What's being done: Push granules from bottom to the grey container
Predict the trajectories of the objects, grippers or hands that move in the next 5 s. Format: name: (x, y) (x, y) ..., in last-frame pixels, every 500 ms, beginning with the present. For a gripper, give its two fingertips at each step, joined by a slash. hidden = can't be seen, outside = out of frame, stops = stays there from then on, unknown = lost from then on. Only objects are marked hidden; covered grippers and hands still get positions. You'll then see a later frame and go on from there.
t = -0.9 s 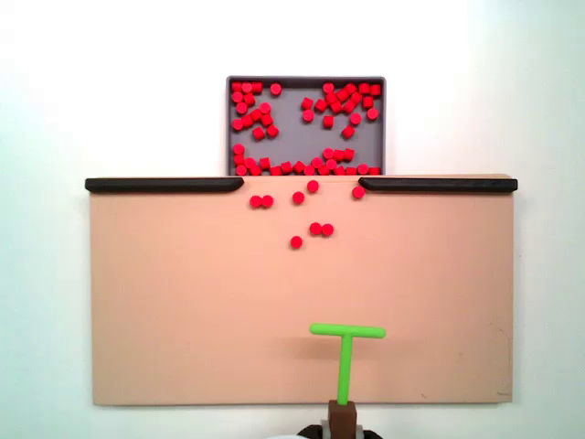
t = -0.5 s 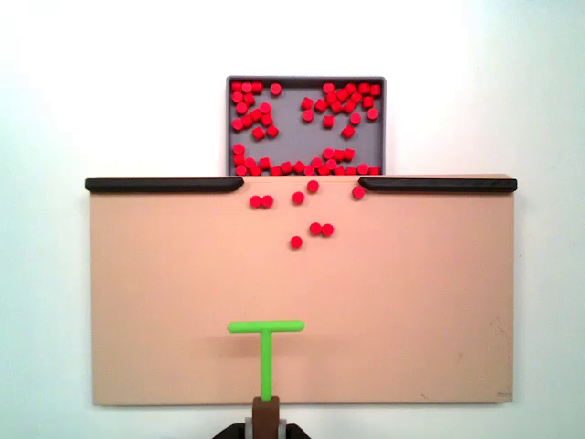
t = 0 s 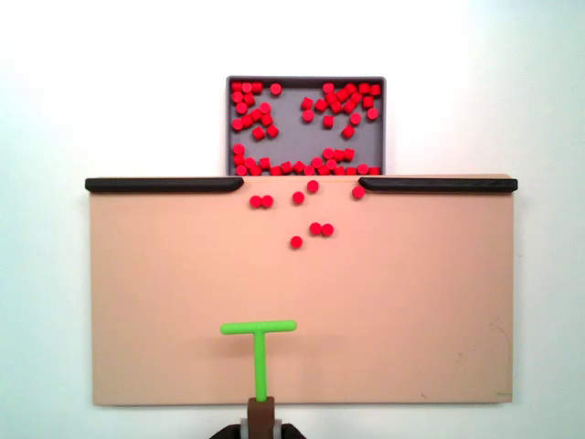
green T-shaped pusher with brown handle: (261, 378) (263, 378) (270, 377) (275, 377) (280, 377) (290, 366) (301, 353) (310, 342) (313, 326) (312, 302) (311, 276)
red granule: (296, 242) (296, 242) (296, 242) (296, 242) (296, 242) (296, 242) (296, 242) (296, 242) (296, 242) (296, 236) (296, 216)
red granule: (315, 229) (315, 229) (315, 229) (315, 229) (315, 229) (315, 229) (315, 229) (315, 229) (315, 229) (315, 228) (314, 216)
red granule: (327, 230) (327, 230) (327, 230) (327, 230) (327, 230) (327, 230) (327, 230) (327, 230) (327, 230) (327, 228) (327, 215)
black robot gripper: (244, 420)/(278, 420) (248, 420)/(282, 420) (254, 419)/(288, 420) (259, 419)/(293, 420) (263, 418)/(297, 419) (273, 406)/(307, 407) (285, 391)/(317, 391) (294, 376)/(325, 377) (298, 359)/(329, 360) (298, 335)/(329, 335) (297, 309)/(328, 309)

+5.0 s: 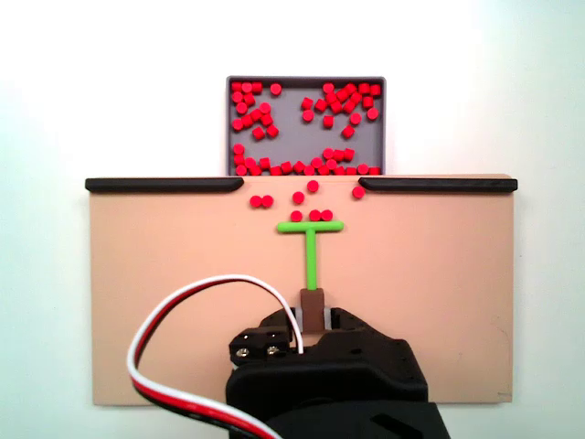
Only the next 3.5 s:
green T-shaped pusher with brown handle: (311, 276) (305, 246) (303, 213) (299, 225) (295, 238) (304, 291) (312, 345) (317, 377)
red granule: (296, 216) (291, 186) (279, 140) stops
red granule: (314, 216) (313, 185) (314, 123) stops
red granule: (327, 215) (324, 185) (325, 128) stops
red granule: (298, 198) (301, 181) (292, 136) stops
red granule: (313, 187) (311, 142) (294, 100) stops
black robot gripper: (297, 309)/(328, 309) (292, 279)/(324, 278) (290, 245)/(321, 244) (284, 260)/(316, 260) (278, 274)/(312, 275) (286, 331)/(320, 333) (293, 387)/(329, 390) (298, 421)/(335, 424)

